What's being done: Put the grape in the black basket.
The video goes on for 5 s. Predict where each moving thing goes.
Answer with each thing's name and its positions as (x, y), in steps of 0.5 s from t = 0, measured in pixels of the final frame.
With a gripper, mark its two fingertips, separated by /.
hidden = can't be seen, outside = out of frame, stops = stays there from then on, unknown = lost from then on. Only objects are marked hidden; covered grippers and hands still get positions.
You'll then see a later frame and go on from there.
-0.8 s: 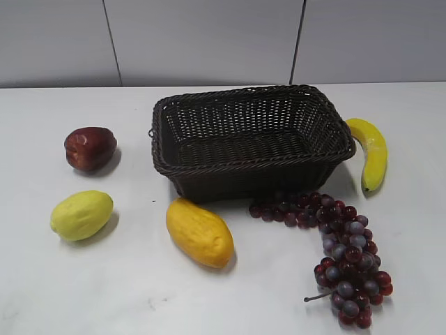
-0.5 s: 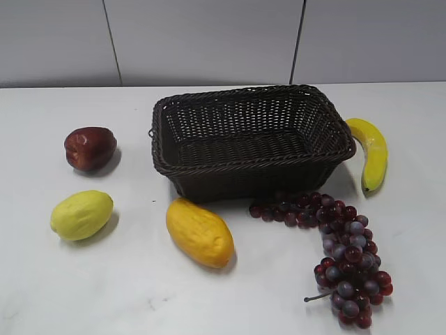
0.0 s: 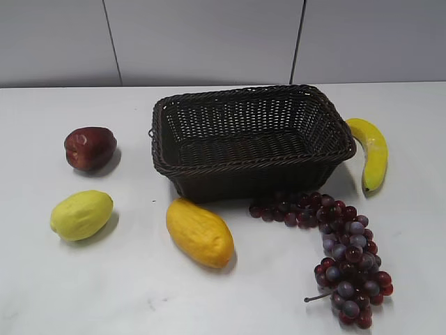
purple grape bunch: (337, 253) (337, 253) (337, 253) (338, 253) (339, 253) (351, 194) (363, 135) (376, 76) (316, 80) (279, 104) (267, 126)
black robot gripper: outside outside (425, 221)/(445, 223) (387, 244)/(411, 249) (336, 275)/(365, 282) (354, 203)/(383, 209) (373, 131)/(400, 135) (391, 59)/(417, 62) (321, 68)/(344, 70) (273, 97)/(300, 95) (262, 104)/(302, 100)

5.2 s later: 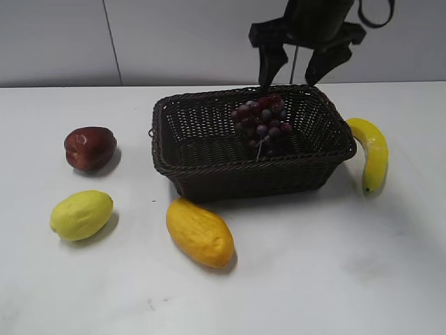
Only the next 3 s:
black robot gripper: (264, 89)/(311, 85) (370, 96)/(422, 92) outside outside outside outside outside

